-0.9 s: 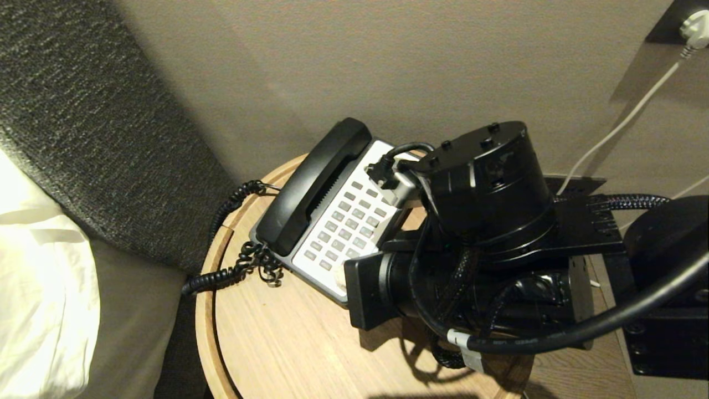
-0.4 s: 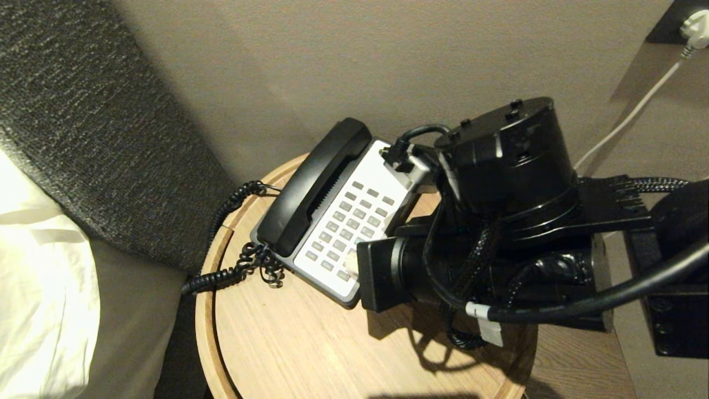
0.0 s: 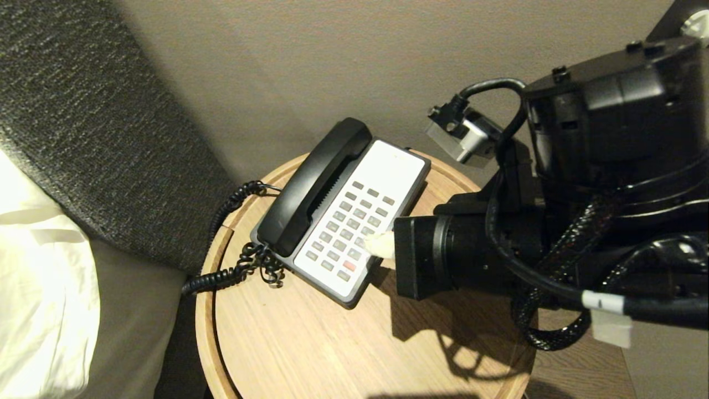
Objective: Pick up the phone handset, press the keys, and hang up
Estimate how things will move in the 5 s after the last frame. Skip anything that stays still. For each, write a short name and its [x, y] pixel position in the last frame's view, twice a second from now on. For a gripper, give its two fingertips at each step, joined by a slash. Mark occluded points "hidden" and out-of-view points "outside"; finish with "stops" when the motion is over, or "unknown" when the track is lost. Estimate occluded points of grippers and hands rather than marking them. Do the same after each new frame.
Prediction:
robot's right gripper: [367, 246]/[369, 246] [406, 236]/[408, 236] [422, 230]/[424, 229] [436, 230]/[438, 230] [449, 234]/[451, 234] [533, 226]/[534, 226] outside outside stops

